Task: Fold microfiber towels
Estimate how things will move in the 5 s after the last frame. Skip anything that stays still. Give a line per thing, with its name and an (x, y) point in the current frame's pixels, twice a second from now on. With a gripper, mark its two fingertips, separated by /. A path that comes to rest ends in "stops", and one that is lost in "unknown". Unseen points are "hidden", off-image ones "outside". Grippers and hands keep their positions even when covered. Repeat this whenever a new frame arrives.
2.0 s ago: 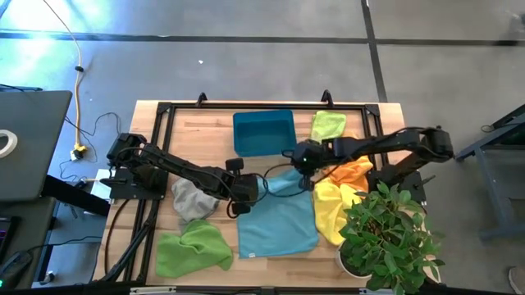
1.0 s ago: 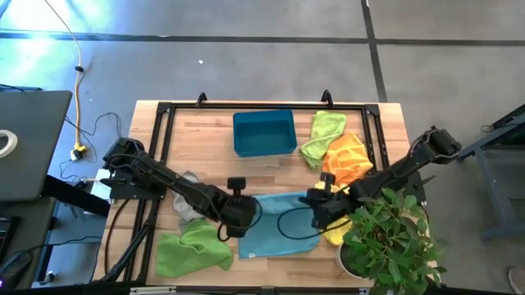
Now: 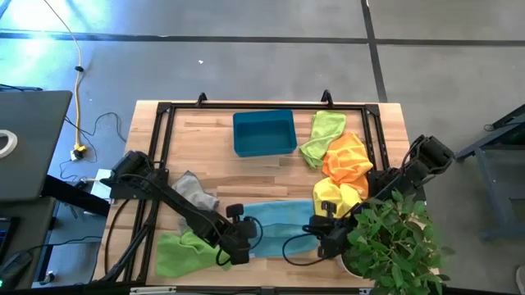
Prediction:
light blue towel: (278, 229) (278, 229) (277, 229) (277, 230) (277, 230) (277, 232) (277, 232) (277, 232) (277, 230) (274, 224) (271, 216)
robot's left gripper: (251, 235)/(251, 235) (250, 242)/(250, 242) (251, 245)/(251, 245) (251, 245)/(251, 245) (248, 249)/(248, 251) (249, 245)/(249, 251) (251, 226)/(252, 232) (247, 222)/(248, 228) (243, 217)/(244, 223) (242, 202)/(243, 208) (241, 200)/(242, 205)
robot's right gripper: (312, 232)/(312, 232) (316, 242)/(316, 235) (309, 226)/(310, 220) (313, 242)/(313, 236) (311, 240)/(312, 234) (309, 238)/(309, 231) (313, 218)/(315, 212) (307, 219)/(308, 213) (305, 218)/(306, 212) (302, 216)/(303, 210) (299, 207)/(301, 201)

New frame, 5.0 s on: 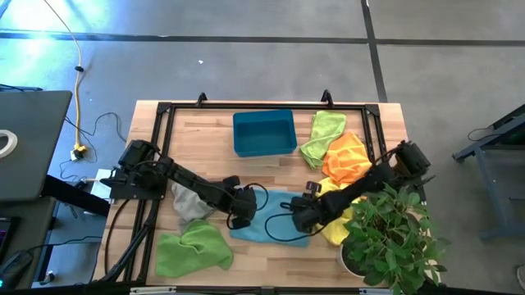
light blue towel: (271, 216) (271, 211) (272, 206) (273, 205) (273, 206) (273, 206) (273, 206) (274, 206) (274, 206) (276, 202) (278, 192)
robot's left gripper: (241, 200)/(242, 205) (237, 200)/(240, 205) (239, 201)/(242, 206) (238, 208)/(239, 213) (234, 210)/(237, 215) (237, 217)/(240, 222) (240, 219)/(243, 223) (240, 217)/(243, 221) (242, 214)/(245, 218) (252, 217)/(254, 222) (251, 226)/(253, 232)
robot's right gripper: (299, 207)/(301, 201) (295, 188)/(296, 182) (300, 184)/(301, 178) (307, 198)/(309, 193) (303, 194)/(306, 188) (300, 187)/(304, 180) (295, 193)/(300, 186) (295, 193)/(298, 189) (298, 189)/(298, 189) (304, 178)/(304, 178) (298, 174)/(298, 174)

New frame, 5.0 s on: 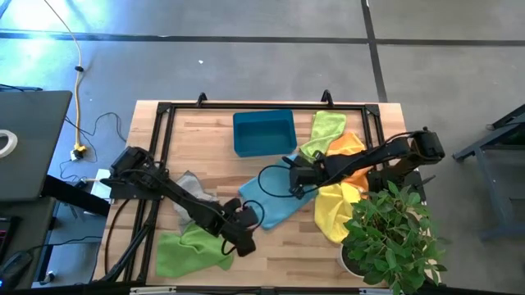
light blue towel: (278, 192) (271, 196) (267, 199) stops
robot's left gripper: (251, 226)/(253, 232) (247, 237)/(248, 243) (241, 242)/(242, 248) (240, 243)/(241, 249) (240, 240)/(241, 246) (244, 208)/(246, 213) (250, 192)/(252, 198) (257, 185)/(259, 190) (258, 179)/(261, 184) (259, 179)/(260, 183) (256, 172)/(259, 180)
robot's right gripper: (298, 174)/(298, 174) (281, 193)/(281, 193) (266, 199)/(266, 199) (260, 204)/(260, 203) (257, 205)/(260, 196) (299, 170)/(302, 163) (328, 167)/(334, 161) (325, 177)/(327, 169) (326, 178)/(328, 171) stops

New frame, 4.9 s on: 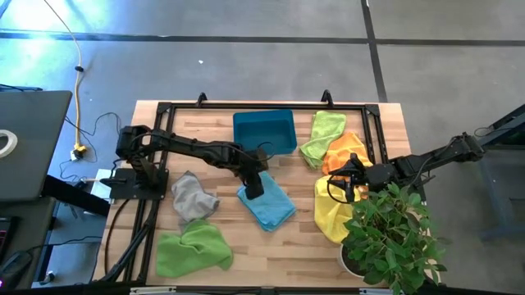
light blue towel: (267, 201) (267, 201) (267, 201) (267, 201) (266, 199) (270, 199) (280, 184) (292, 138) (282, 138) (272, 138) (264, 138)
robot's left gripper: (258, 176)/(260, 184) (250, 171)/(256, 182) (250, 174)/(256, 184) (250, 179)/(256, 190) (250, 181)/(255, 192) (255, 185)/(255, 186) (278, 173)/(278, 174) (289, 126)/(289, 126) (276, 119)/(277, 119) (256, 128)/(257, 128) (249, 135)/(250, 135)

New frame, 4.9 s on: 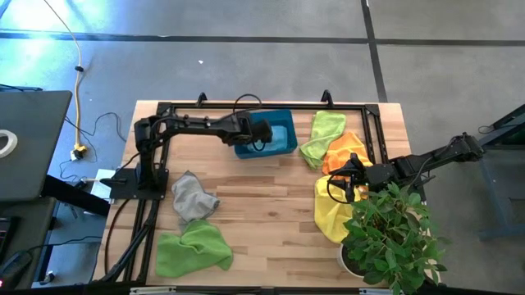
gray towel: (193, 200) (193, 200) (193, 200) (193, 200) (193, 200) (198, 199) (210, 196) (221, 193) (223, 193) (224, 192) (235, 193)
robot's left gripper: (250, 134)/(251, 134) (249, 136)/(251, 136) (246, 129)/(253, 131) (245, 180)/(247, 187) (204, 199)/(209, 208) (206, 197)/(212, 205) (234, 206)/(235, 207) (266, 211)/(266, 212) (234, 208)/(235, 214) (221, 199)/(222, 208) (256, 195)/(257, 204)

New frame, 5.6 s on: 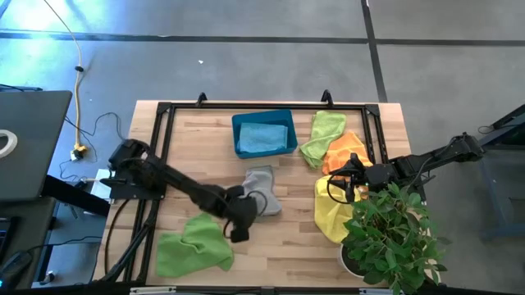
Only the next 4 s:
gray towel: (258, 194) (258, 194) (258, 194) (260, 194) (264, 195) (268, 196) (279, 201) (284, 192) (287, 176)
robot's left gripper: (248, 212)/(249, 221) (245, 218)/(245, 227) (247, 221)/(247, 224) (254, 225)/(254, 225) (269, 217)/(269, 217) (279, 196)/(279, 196) (284, 186)/(284, 186) (287, 170)/(287, 170) (289, 153)/(289, 153)
robot's right gripper: (327, 181)/(328, 174) (327, 181)/(329, 174) (328, 181)/(329, 174) (328, 181)/(329, 174) (328, 181)/(329, 174) (327, 181)/(329, 174) (324, 175)/(326, 169) (314, 182)/(314, 174) (308, 185)/(308, 176)

